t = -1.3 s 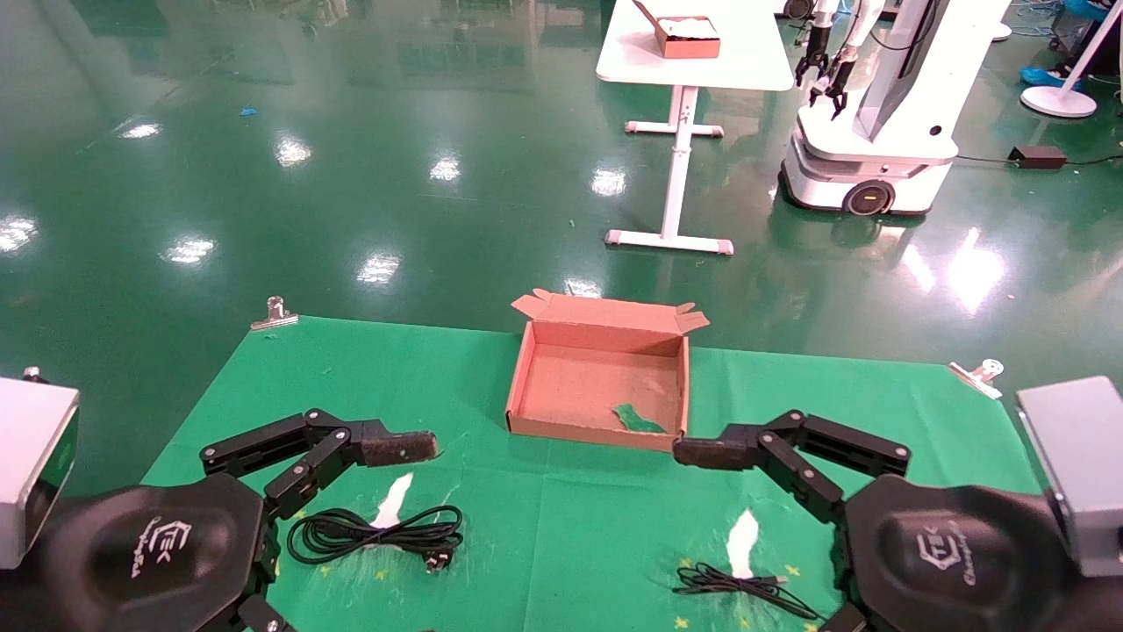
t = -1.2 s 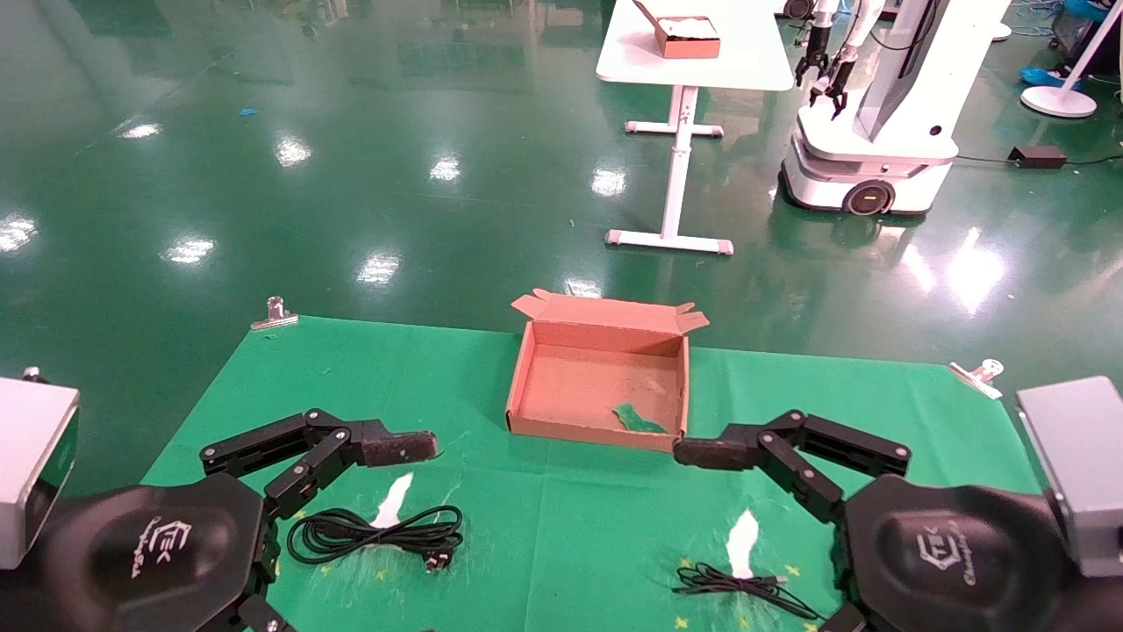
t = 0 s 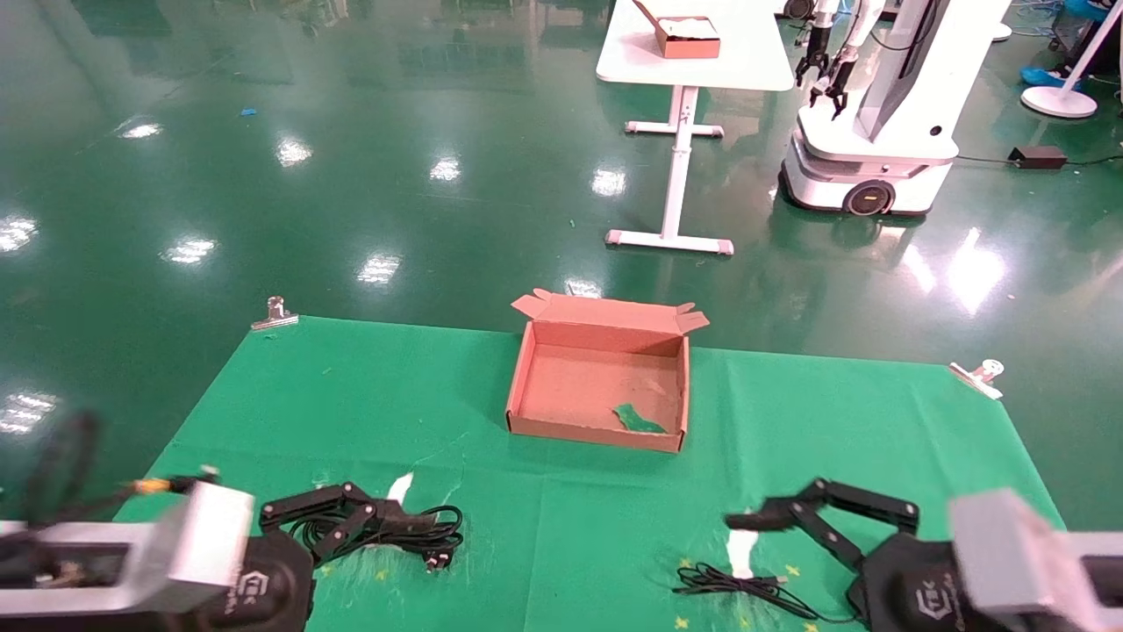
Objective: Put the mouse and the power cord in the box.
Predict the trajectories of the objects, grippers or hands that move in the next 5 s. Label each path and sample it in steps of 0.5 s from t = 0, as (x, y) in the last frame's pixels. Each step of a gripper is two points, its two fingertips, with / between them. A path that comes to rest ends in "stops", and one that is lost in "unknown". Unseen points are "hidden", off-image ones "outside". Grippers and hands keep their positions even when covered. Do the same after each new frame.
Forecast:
black coiled power cord: (376, 535) (376, 535) (376, 535) (376, 535) (376, 535) (376, 535) (381, 531) (404, 429) (517, 195) (546, 181) (546, 231)
black wired mouse: (811, 602) (811, 602) (811, 602) (811, 602) (811, 602) (811, 602) (811, 601) (813, 496) (683, 369) (643, 360) (638, 381)
robot's left gripper: outside/(432, 529) (397, 584)/(405, 504) (381, 569)/(388, 498) (370, 566)/(378, 497) (369, 564)/(378, 499) (376, 553)/(381, 508) (380, 539)/(382, 522) (412, 451)/(411, 442) (521, 209)/(516, 201) (545, 189)/(540, 180) (540, 252)/(536, 244)
robot's right gripper: outside/(739, 512) (789, 601)/(782, 516) (783, 608)/(771, 531) (787, 609)/(774, 533) (786, 605)/(774, 539) (778, 592)/(771, 551) (773, 576)/(771, 563) (796, 457)/(796, 453) (690, 297)/(691, 293) (629, 336)/(629, 333) (633, 340)/(635, 336)

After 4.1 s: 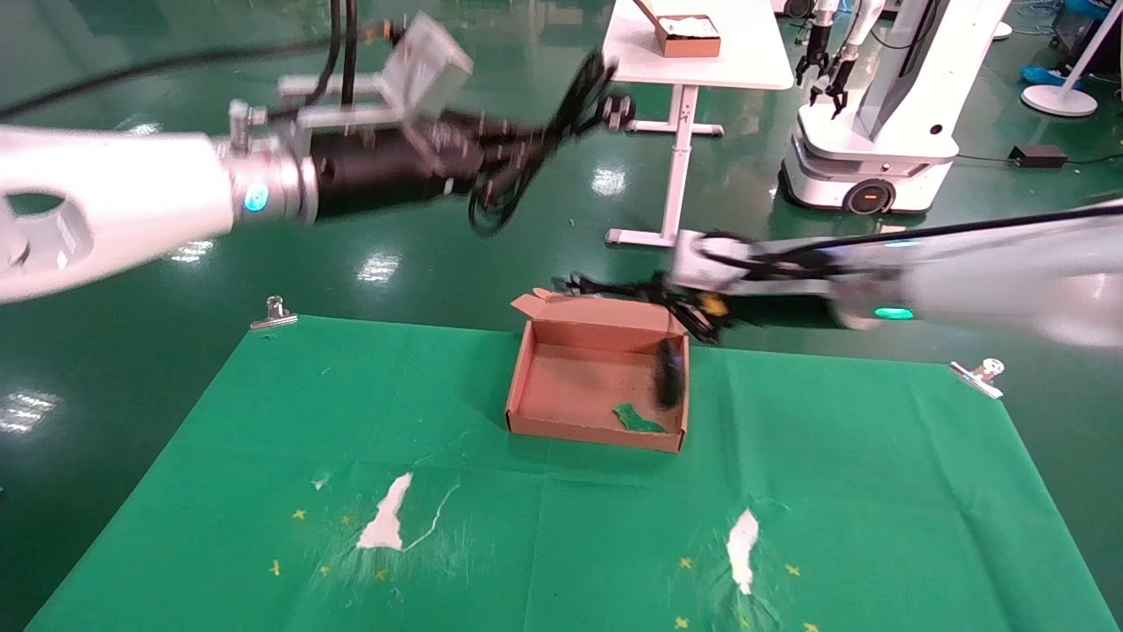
black coiled power cord: (546, 140) (546, 191) (546, 241) (584, 335) (629, 351) (631, 356) (605, 413) stops
black wired mouse: (648, 344) (642, 365) (637, 385) (633, 393) (630, 393) (629, 393) (626, 384) stops
robot's left gripper: (534, 180)/(529, 172) (543, 205)/(539, 196) (541, 262)/(537, 254) (569, 339)/(568, 330) (622, 366)/(622, 357) (639, 340)/(639, 330) (643, 363)/(642, 341) (642, 432)/(629, 381) (615, 472)/(588, 395) (541, 514)/(517, 412) (431, 616)/(427, 464)
robot's right gripper: (665, 296)/(666, 293) (624, 343)/(625, 340) (644, 333)/(646, 327) (773, 223)/(784, 196) (910, 174)/(936, 103) (924, 165)/(955, 68) (899, 183)/(927, 82) (829, 229)/(861, 134) (768, 299)/(799, 205) (719, 409)/(744, 304) (687, 585)/(697, 439)

